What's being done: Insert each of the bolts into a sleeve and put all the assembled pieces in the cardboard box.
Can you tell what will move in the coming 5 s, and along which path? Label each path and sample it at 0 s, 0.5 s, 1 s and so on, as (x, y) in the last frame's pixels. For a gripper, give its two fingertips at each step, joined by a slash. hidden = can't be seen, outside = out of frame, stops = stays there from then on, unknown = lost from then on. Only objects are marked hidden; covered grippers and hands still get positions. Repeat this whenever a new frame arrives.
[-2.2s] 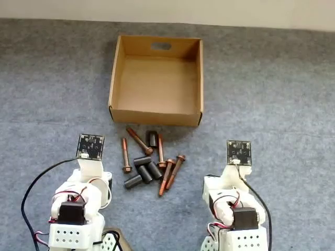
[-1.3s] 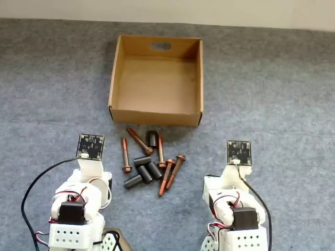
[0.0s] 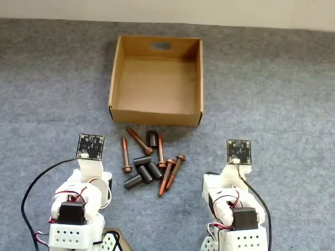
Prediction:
black cylindrical sleeve: (154, 170) (154, 170) (154, 170) (154, 170) (154, 170) hidden hidden hidden hidden hidden (218, 188)
copper hex bolt: (166, 177) (166, 177) (166, 177) (166, 177) (166, 177) (166, 177) (165, 177) (167, 176) (170, 174) (172, 173) (172, 173)
right gripper: (214, 174)/(219, 174) (213, 124)/(217, 123) (265, 96)/(272, 93) (274, 63)/(285, 55) (171, 146)/(182, 141) (149, 172)/(161, 164) (150, 175)/(162, 166) (168, 173)/(180, 166) (186, 170)/(197, 166) (204, 168)/(215, 166) (213, 187)/(224, 186)

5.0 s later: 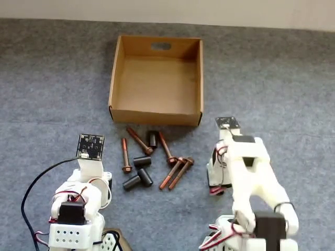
black cylindrical sleeve: (218, 188) (219, 188) hidden hidden (205, 159) stops
left gripper: (95, 180)/(100, 181) (95, 180)/(100, 181) (95, 180)/(100, 181) (85, 162)/(90, 162) (64, 132)/(72, 131) (55, 116)/(68, 114) (100, 147)/(112, 147) (116, 155)/(128, 155) (121, 158)/(130, 158) (99, 160)/(104, 163) (87, 159)/(92, 164)
right gripper: (213, 187)/(224, 186) (213, 188)/(224, 187) (214, 177)/(225, 176) (208, 166)/(219, 165) (200, 161)/(211, 159) stops

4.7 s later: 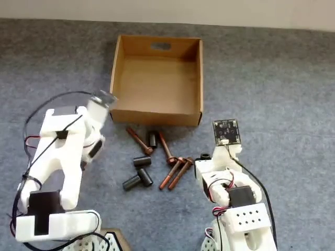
copper hex bolt: hidden hidden (104, 160) (104, 160) (102, 153) (102, 149) (102, 149) (101, 150) (100, 152) stops
left gripper: (84, 161)/(88, 166) (89, 157)/(94, 163) (95, 153)/(101, 160) (93, 165)/(107, 169) (91, 157)/(106, 158) (91, 154)/(106, 150) (92, 153)/(106, 146) (93, 151)/(107, 145) (94, 152)/(108, 146) (92, 160)/(109, 149) (90, 168)/(110, 153)

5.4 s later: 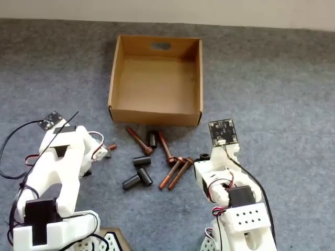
copper hex bolt: (98, 152) (97, 146) (96, 143) (96, 143) (96, 144) (96, 144) (97, 145) (99, 150) (102, 157) (107, 167) (108, 173)
left gripper: (88, 174)/(110, 156) (86, 165)/(107, 147) (83, 160)/(106, 143) (84, 159)/(101, 140) (86, 158)/(97, 139) (87, 156)/(93, 142) (88, 154)/(89, 144) (91, 154)/(92, 147) (93, 156)/(98, 150) (104, 158)/(111, 159) (105, 163)/(116, 166)

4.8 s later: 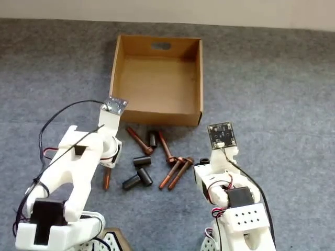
black cylindrical sleeve: (204, 163) (204, 163) (204, 163) (204, 163) (204, 163) (204, 163) (204, 163) (203, 147) (199, 109) (185, 97) (185, 101)
copper hex bolt: (108, 171) (109, 175) (109, 175) (107, 168) (107, 161) (110, 161) (109, 159) (105, 136) (106, 85) (136, 70) (168, 71)
left gripper: (105, 162)/(113, 163) (106, 166)/(120, 170) (107, 167)/(118, 170) (106, 161)/(114, 163) (106, 153)/(114, 155) (109, 153)/(117, 156) (109, 150)/(116, 153) (102, 127)/(111, 127) (96, 78)/(110, 74) (122, 61)/(140, 57) (161, 61)/(175, 62)
right gripper: (199, 165)/(210, 163) (199, 165)/(210, 163) (199, 165)/(210, 163) (199, 165)/(210, 163) (199, 165)/(210, 163) (199, 165)/(210, 163) (199, 165)/(210, 163) (197, 148)/(209, 146) (191, 108)/(206, 106) (177, 96)/(193, 92) (177, 99)/(192, 95)

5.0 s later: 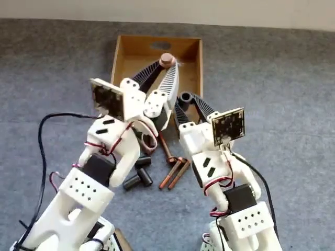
black cylindrical sleeve: (185, 101) (184, 105) (184, 105) hidden hidden hidden hidden hidden hidden hidden (180, 110)
copper hex bolt: (168, 71) (173, 73) (181, 76) (181, 76) (183, 84) (185, 85) (188, 86) (186, 89) (181, 96) (179, 102) (179, 106)
left gripper: (161, 61)/(175, 62) (166, 63)/(181, 64) (174, 68)/(188, 68) (174, 67)/(189, 68) (177, 75)/(192, 77) (180, 76)/(194, 79) (184, 77)/(197, 80) (182, 80)/(195, 84) (176, 87)/(189, 90) (169, 92)/(184, 97) (162, 94)/(179, 103)
right gripper: (177, 99)/(192, 95) (176, 103)/(192, 99) (176, 104)/(192, 100) (175, 106)/(190, 102) (175, 107)/(191, 104) (175, 107)/(191, 104) (175, 108)/(191, 104) (174, 109)/(189, 105) stops

